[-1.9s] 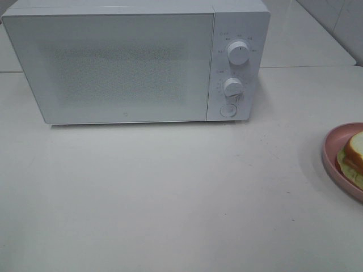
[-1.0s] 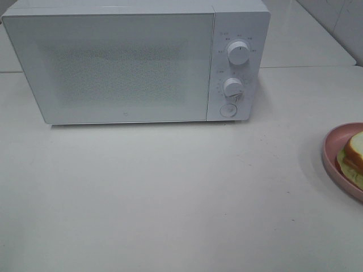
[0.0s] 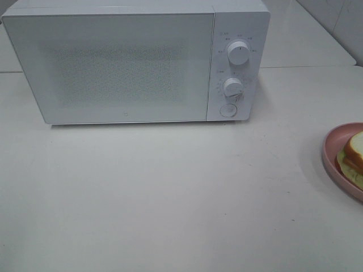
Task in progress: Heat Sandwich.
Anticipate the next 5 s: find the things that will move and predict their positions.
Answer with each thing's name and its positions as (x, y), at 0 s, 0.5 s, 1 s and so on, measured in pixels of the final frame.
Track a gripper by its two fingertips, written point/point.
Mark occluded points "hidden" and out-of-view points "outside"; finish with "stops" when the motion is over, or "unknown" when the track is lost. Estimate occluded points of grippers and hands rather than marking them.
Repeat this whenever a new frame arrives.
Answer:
black robot gripper: outside outside outside outside outside outside outside outside (304, 110)/(287, 66) (224, 109)/(226, 74) (202, 109)/(213, 87)

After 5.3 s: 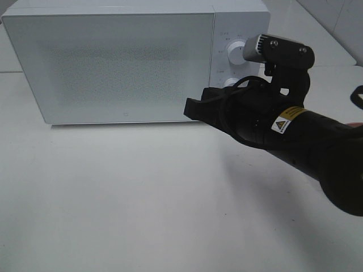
white microwave door: (116, 69) (116, 69) (116, 69) (116, 69) (116, 69) (116, 69) (116, 69) (116, 69) (116, 69) (116, 69) (110, 77)
black robot gripper: (188, 109)/(205, 95) (196, 120)/(209, 112) (214, 121)/(222, 117) (228, 116)/(230, 112) (228, 116)/(230, 113) (229, 115)/(230, 112) (230, 113)/(231, 110) stops

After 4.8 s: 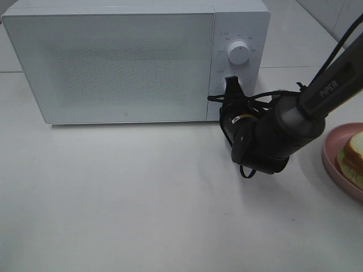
white microwave door: (116, 69) (100, 90) (84, 111) (70, 119) (69, 120) stops
black robot gripper: (229, 111)/(230, 109) (229, 111)/(231, 109) (229, 112)/(231, 109) (231, 111)/(233, 109) (237, 110)/(238, 107) (243, 108)/(244, 105) (259, 109)/(260, 106) (282, 107)/(284, 102) (280, 97)/(282, 90) (242, 82)/(248, 73) (256, 97)/(265, 86)

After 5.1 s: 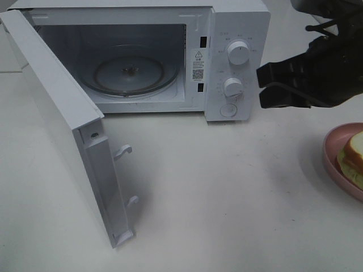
black robot gripper: (261, 102)/(272, 91) (306, 131)/(337, 119) (316, 140)/(362, 131) (311, 148)/(359, 144) (309, 152)/(354, 151) (308, 154)/(346, 154) (307, 166)/(342, 164) (316, 171)/(339, 167) (326, 172)/(338, 168) (329, 173)/(339, 168) (338, 174)/(347, 168)

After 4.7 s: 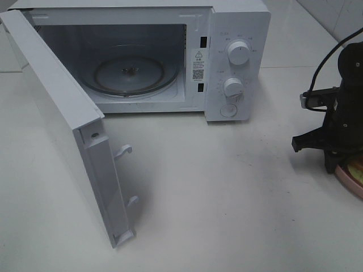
pink plate with sandwich: (362, 162) (362, 161) (362, 144) hidden hidden hidden hidden (316, 149) (266, 159) (217, 169) (189, 145)
black robot gripper: (330, 173)/(340, 168) (344, 174)/(352, 168) (347, 160)/(356, 155) (360, 151)/(362, 146) (362, 172)/(362, 167) (355, 172)/(356, 165) (346, 172)/(348, 163) (327, 174)/(329, 164) (291, 179)/(291, 169) (255, 184)/(254, 173) (224, 161)/(223, 150)

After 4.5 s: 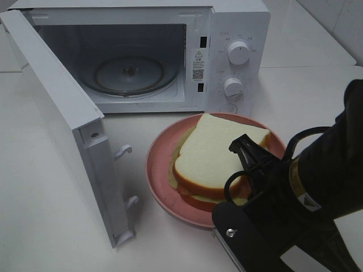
white microwave door: (68, 121) (62, 124) (56, 127) (49, 130) (48, 131) (46, 133) stops
pink plate with sandwich: (217, 169) (189, 145) (161, 121) (134, 96) (128, 83) (121, 70) (122, 65) (127, 66) (133, 67) (133, 69) (132, 71)
black robot gripper: (255, 184)/(254, 173) (224, 161)/(223, 150) (193, 138)/(192, 127) (162, 114)/(161, 104) (154, 101)/(153, 91) (145, 87)/(144, 77) (142, 80)/(141, 71) (146, 81)/(145, 72) (147, 86)/(146, 72) (146, 83)/(144, 64) (148, 79)/(145, 59)

